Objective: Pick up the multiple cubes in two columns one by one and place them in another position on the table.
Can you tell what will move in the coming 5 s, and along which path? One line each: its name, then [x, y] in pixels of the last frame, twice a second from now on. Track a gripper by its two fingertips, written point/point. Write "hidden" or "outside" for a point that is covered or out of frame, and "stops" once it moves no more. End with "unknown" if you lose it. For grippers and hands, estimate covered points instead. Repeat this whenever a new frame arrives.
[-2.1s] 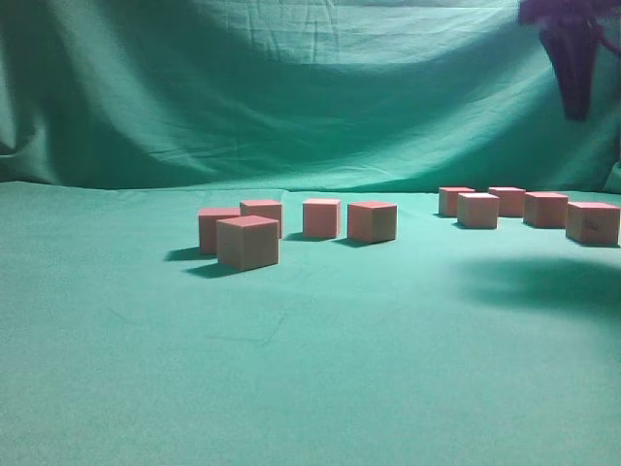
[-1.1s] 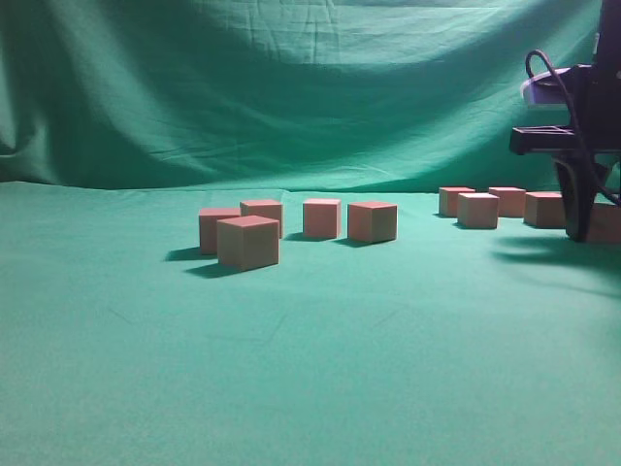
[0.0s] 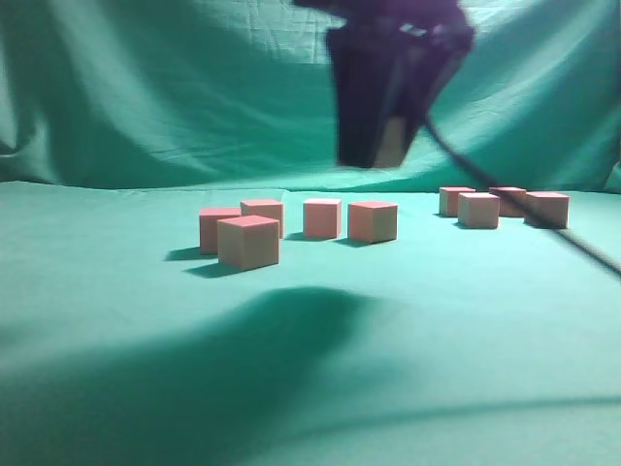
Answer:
pink cube: [384, 143] [318, 231] [310, 234] [311, 241] [310, 244] [308, 246] stops
pink cube: [477, 211] [477, 211] [477, 211] [477, 211] [477, 211] [477, 211] [477, 211] [477, 211] [477, 211] [477, 205] [476, 178]
black gripper: [355, 163]/[400, 151] [298, 257]/[335, 238] [294, 260]/[329, 241] [298, 267]/[331, 246] [333, 213]/[377, 195] [376, 144]/[435, 130] [420, 75]/[494, 65] [433, 103]/[507, 97] [438, 162]/[507, 160] [443, 203]/[505, 203] [451, 176]/[493, 168]

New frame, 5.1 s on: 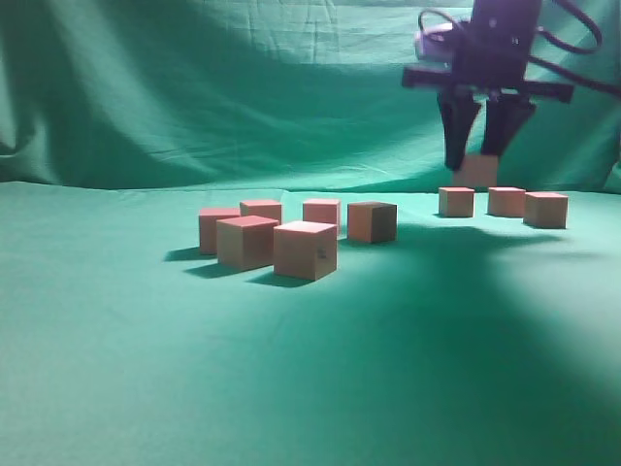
pink cube: [475, 171] [512, 76] [434, 155] [359, 233] [366, 254] [366, 259] stops
black gripper: [453, 169]/[490, 160] [482, 73]/[536, 58] [401, 151]/[460, 138] [325, 227]/[386, 217] [332, 251]/[390, 235] [332, 257]/[390, 240] [314, 241]/[401, 235] [321, 149]/[419, 145] [479, 98]/[564, 87] [519, 154]/[592, 149] [520, 204]/[573, 202]

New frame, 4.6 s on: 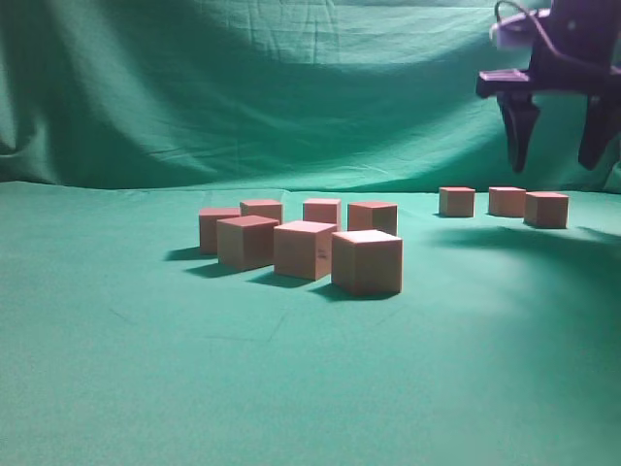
pink cube: [545, 210] [546, 207] [555, 129] [571, 19] [547, 12] [407, 162] [374, 237] [365, 282] [371, 284] stops
black gripper: [517, 171]/[588, 168] [521, 208]/[570, 205] [531, 132]/[575, 124] outside [509, 14]/[582, 0] [369, 167]/[442, 136] [340, 247]/[400, 213] [333, 296]/[384, 260] [337, 275]/[396, 241] [340, 204]/[421, 180] [412, 85]/[503, 65]

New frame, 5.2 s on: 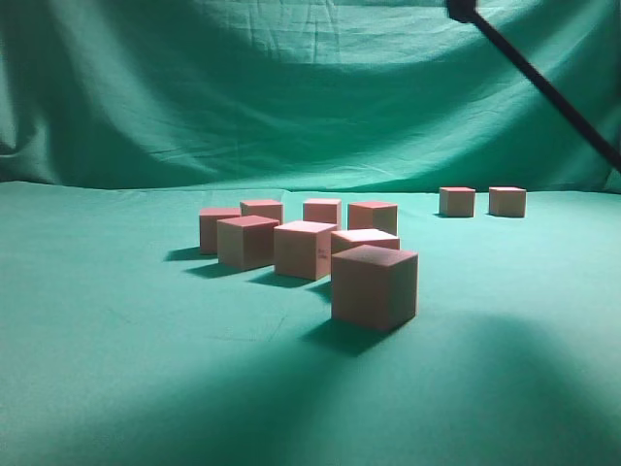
pink cube: [456, 202] [456, 202] [456, 202] [457, 201] [460, 199] [458, 200] [455, 202] [450, 179] [442, 141] hidden hidden
black gripper: [460, 19]/[553, 0] [538, 68]/[609, 64] [477, 118]/[548, 121] [441, 165]/[500, 174] [439, 179]/[483, 183] [436, 184]/[473, 186] [433, 195]/[475, 196] [428, 182]/[469, 180] [423, 146]/[457, 136] outside outside

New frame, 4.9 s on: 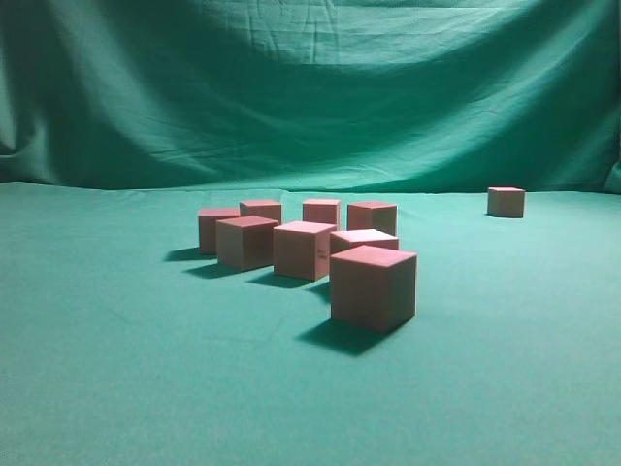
pink cube: hidden hidden [256, 209] [248, 269] [253, 295] stops
pink cube: [506, 202] [506, 202] [506, 202] [506, 202] [506, 202] [506, 202] [506, 202] [506, 202] [506, 202] [507, 201] [507, 188]
black gripper: outside outside [221, 228]/[281, 186] [214, 292]/[270, 246] [193, 264]/[266, 227] [183, 133]/[289, 124] [381, 41]/[465, 50] [515, 59]/[598, 65] [479, 160]/[540, 161] [477, 196]/[535, 195] [489, 192]/[526, 186]

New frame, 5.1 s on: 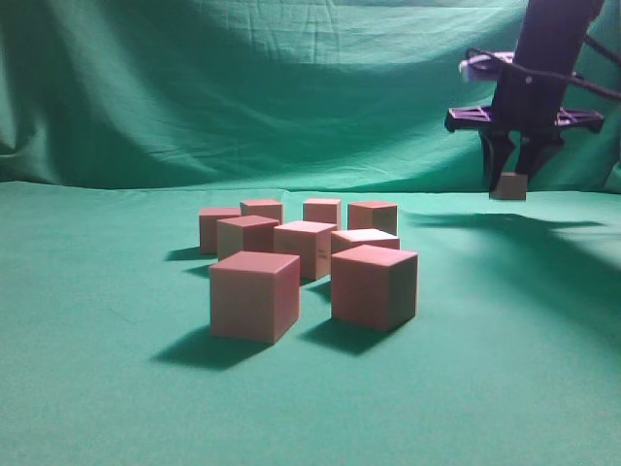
pink cube: [507, 186] [505, 61] [391, 62] [248, 95] [177, 198] [157, 263] [147, 276] [149, 283] stops
black gripper: [491, 191]/[524, 184] [485, 66]/[523, 54] [361, 70]/[411, 50] [207, 106]/[272, 78] [131, 210]/[204, 180] [112, 274]/[186, 245] [88, 274]/[182, 253] [33, 199]/[188, 199] [0, 29]/[153, 39] outside outside

